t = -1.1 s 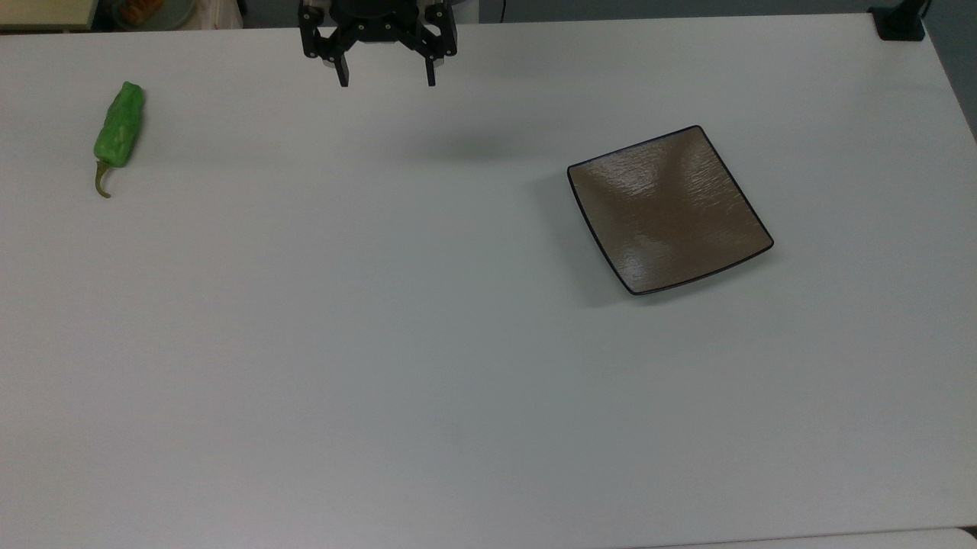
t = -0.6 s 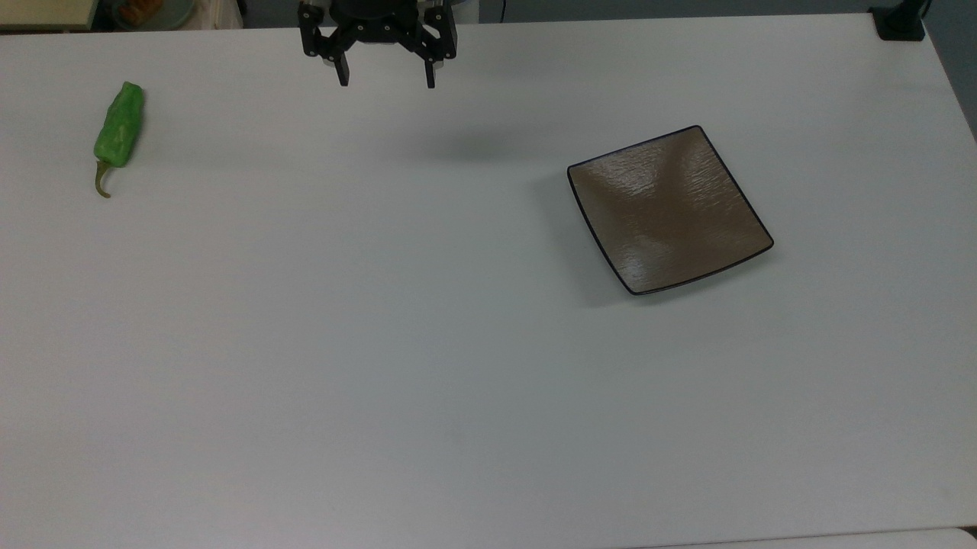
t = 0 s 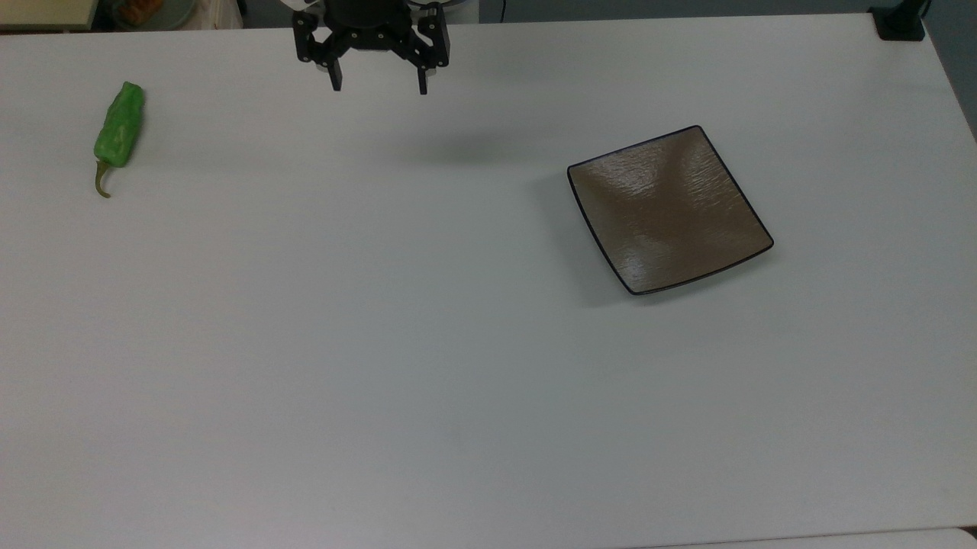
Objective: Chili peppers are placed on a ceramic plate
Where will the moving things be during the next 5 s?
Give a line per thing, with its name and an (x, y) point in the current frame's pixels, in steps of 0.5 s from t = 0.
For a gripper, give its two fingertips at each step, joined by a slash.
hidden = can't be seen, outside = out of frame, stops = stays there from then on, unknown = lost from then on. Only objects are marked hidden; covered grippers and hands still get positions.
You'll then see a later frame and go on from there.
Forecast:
green chili pepper: (119, 131) (119, 131) (119, 131) (119, 131) (119, 131) (119, 131) (119, 131) (119, 131) (120, 132) (142, 144) (188, 172)
gripper: (342, 86)/(421, 89) (277, 88)/(356, 100) (210, 107)/(285, 125) (167, 119)/(238, 136) (141, 118)/(207, 129) (124, 128)/(187, 141) (84, 100)/(148, 113) (94, 118)/(155, 131) (109, 135)/(145, 142) (116, 140)/(141, 144) (170, 167)/(195, 168)

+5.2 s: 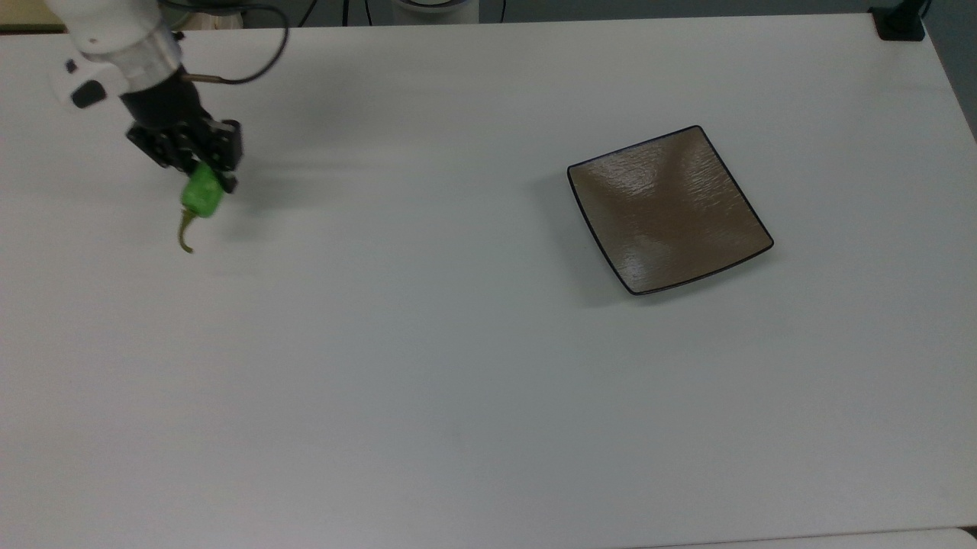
green chili pepper: (205, 181) (380, 219) (557, 203) (632, 205) (653, 218) stops
gripper: (208, 188)/(232, 189) (372, 227)/(398, 229) (558, 207)/(588, 206) (651, 204)/(679, 202) (632, 213)/(700, 212) (604, 209)/(673, 206) (487, 138)/(555, 131) (395, 98)/(471, 98) (356, 55)/(436, 52) (344, 48)/(424, 46) (332, 43)/(413, 44)

